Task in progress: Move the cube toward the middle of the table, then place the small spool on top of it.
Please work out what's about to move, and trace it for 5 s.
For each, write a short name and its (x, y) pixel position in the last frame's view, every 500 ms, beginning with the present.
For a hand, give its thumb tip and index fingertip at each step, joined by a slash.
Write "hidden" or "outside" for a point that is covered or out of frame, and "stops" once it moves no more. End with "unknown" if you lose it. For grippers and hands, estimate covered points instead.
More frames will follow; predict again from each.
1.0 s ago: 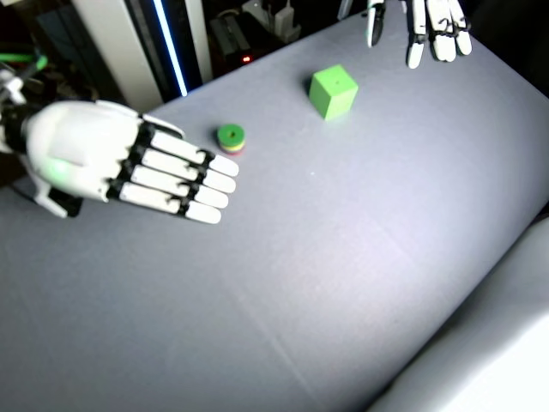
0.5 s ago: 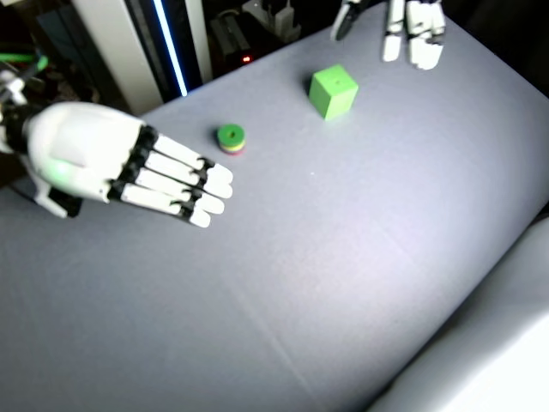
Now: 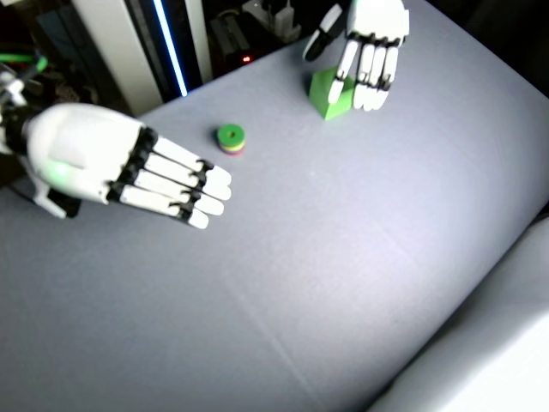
green cube: (333, 92) (337, 94) (351, 110) (338, 143) (328, 164) stops
left robot hand: (175, 149)/(230, 180) (176, 150)/(229, 180) (180, 150)/(233, 179) (190, 146)/(244, 172) (194, 145)/(250, 170) (197, 141)/(253, 162) (209, 120)/(261, 130) (222, 106)/(267, 97) (225, 122)/(263, 119) (221, 129)/(256, 125) (216, 135)/(241, 137)
right robot hand: (307, 59)/(332, 102) (325, 76)/(345, 115) (346, 90)/(358, 126) (335, 122)/(342, 161) (323, 142)/(328, 184) (326, 134)/(340, 176) (351, 90)/(383, 118) (362, 42)/(413, 61) (366, 33)/(425, 44) (363, 34)/(417, 47) (359, 36)/(410, 51)

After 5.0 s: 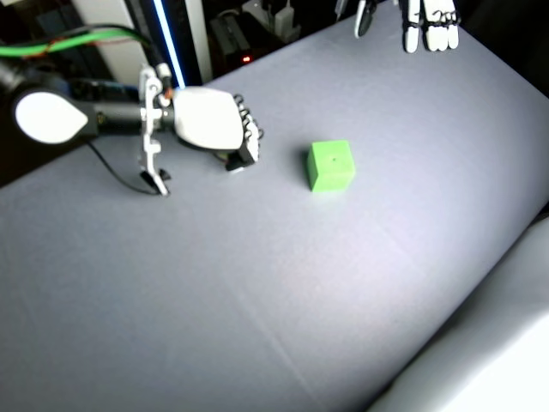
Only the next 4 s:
small green spool: (226, 145) (263, 148) (301, 151) (326, 154) (329, 159) (333, 157) (341, 156) stops
left robot hand: (216, 135)/(241, 137) (253, 136)/(279, 138) (290, 137)/(318, 138) (316, 141)/(344, 142) (319, 145)/(349, 147) (323, 142)/(361, 138) (327, 135)/(387, 117) (328, 124)/(400, 105) (321, 92)/(384, 71)
right robot hand: (359, 36)/(410, 51) (358, 37)/(407, 54) (358, 39)/(405, 56) (358, 40)/(404, 57) (358, 41)/(405, 60) (360, 41)/(405, 58) (360, 40)/(409, 56) (361, 40)/(411, 54) (368, 31)/(431, 38)

